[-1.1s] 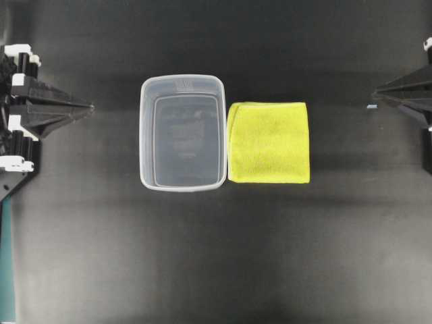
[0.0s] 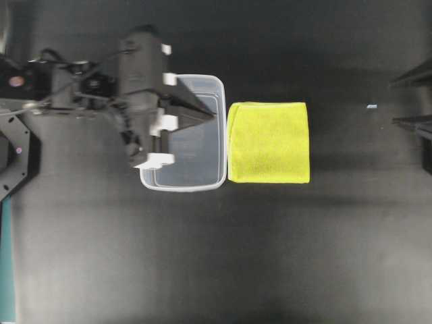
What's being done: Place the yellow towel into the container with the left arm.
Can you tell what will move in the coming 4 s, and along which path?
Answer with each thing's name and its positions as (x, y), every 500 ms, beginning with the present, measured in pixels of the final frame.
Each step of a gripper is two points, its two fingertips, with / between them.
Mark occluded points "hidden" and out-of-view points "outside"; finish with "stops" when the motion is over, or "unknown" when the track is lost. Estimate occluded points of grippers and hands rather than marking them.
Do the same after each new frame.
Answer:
yellow towel: (269, 142) (269, 142) (269, 142) (269, 143) (269, 146) (228, 122) (192, 105) (185, 116) (185, 129)
left gripper: (215, 114)/(215, 117) (236, 111)/(234, 134) (257, 108)/(254, 150) (259, 121)/(256, 154) (260, 140)/(259, 147) (214, 115)/(213, 122) (174, 98)/(173, 104) (168, 108)/(167, 115) (170, 110)/(166, 129)
right gripper: (389, 84)/(392, 121) (398, 75)/(402, 115) (407, 65)/(412, 109) (408, 65)/(412, 109) (408, 65)/(412, 109) (411, 64)/(416, 107) stops

